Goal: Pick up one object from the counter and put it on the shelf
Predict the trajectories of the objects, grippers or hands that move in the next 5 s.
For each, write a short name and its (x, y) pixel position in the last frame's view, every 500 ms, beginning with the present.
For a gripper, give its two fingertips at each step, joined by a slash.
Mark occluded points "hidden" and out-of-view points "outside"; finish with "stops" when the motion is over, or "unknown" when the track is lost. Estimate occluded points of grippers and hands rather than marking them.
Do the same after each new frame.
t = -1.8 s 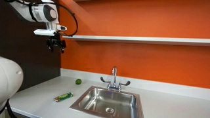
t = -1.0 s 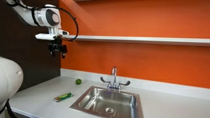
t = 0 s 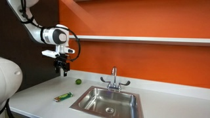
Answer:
green snack bar: (63, 97) (63, 97) (63, 97) (63, 97) (63, 97) (63, 97) (63, 97) (63, 97) (63, 97) (64, 95) (63, 89)
gripper: (66, 76)/(58, 73) (65, 84)/(58, 81) (63, 91)/(56, 87) (62, 96)/(56, 92) (62, 99)/(56, 94) (64, 99)/(58, 94) (65, 99)/(59, 94) (65, 99)/(60, 94) (64, 99)/(61, 97) (64, 99)/(62, 97) (65, 93)/(63, 91)

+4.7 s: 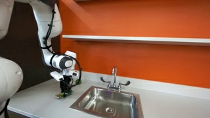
green snack bar: (64, 94) (62, 84) (59, 74) (55, 59) (59, 42) (69, 29) (75, 27) (80, 29) (82, 30) (83, 32) (84, 33)
gripper: (65, 97)/(62, 95) (64, 88)/(62, 86) (61, 77)/(57, 75) (57, 61)/(53, 61) (62, 43)/(58, 43) (72, 30)/(68, 31) (78, 28)/(75, 29) (83, 29)/(79, 30) (84, 31)/(80, 32) (85, 33)/(82, 34) (87, 34)/(83, 34)

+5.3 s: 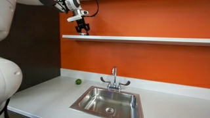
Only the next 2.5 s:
gripper: (88, 35)/(83, 36) (89, 34)/(81, 36) (87, 30)/(79, 32) (80, 26)/(72, 28) (69, 31)/(60, 32) (65, 48)/(56, 48)

